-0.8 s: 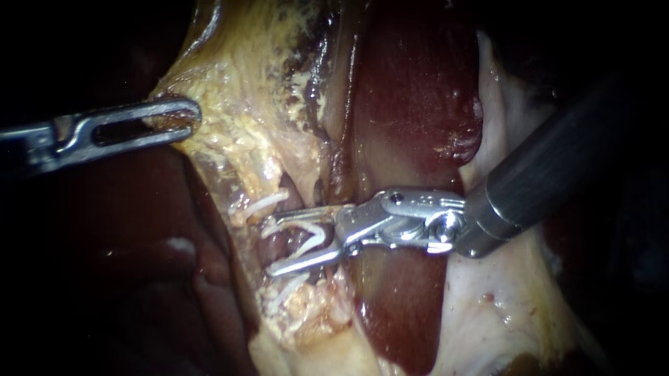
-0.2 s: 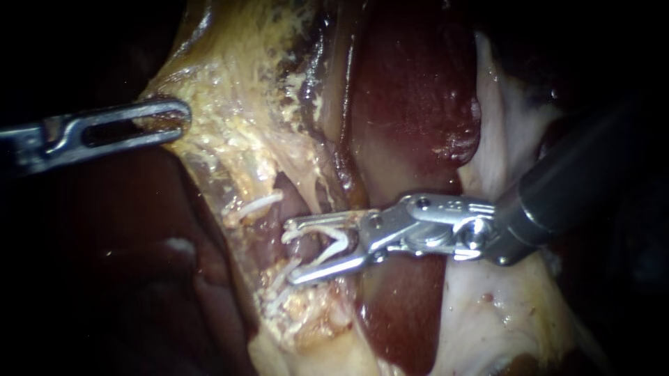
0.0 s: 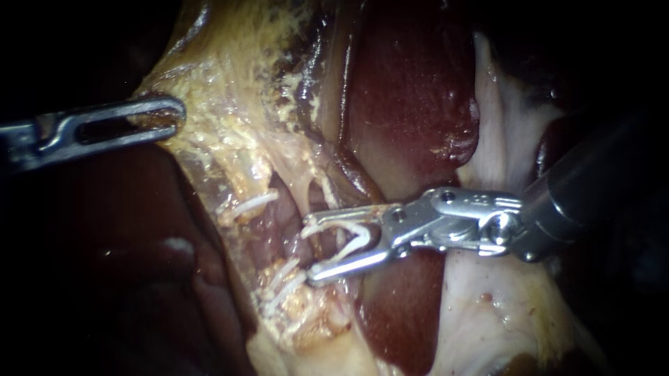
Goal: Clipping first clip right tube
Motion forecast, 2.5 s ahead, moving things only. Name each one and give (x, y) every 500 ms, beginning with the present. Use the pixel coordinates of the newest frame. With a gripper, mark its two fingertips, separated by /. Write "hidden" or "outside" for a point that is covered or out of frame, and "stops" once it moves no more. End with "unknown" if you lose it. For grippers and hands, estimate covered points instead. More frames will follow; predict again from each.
white surgical clip: (341, 242) (363, 230) (333, 243) (328, 264) (316, 301) (313, 299)
right gripper: (305, 219)/(310, 276) (326, 205)/(333, 260) (301, 218)/(302, 275) (290, 240)/(302, 297) (280, 282)/(293, 334) (277, 303)/(282, 313)

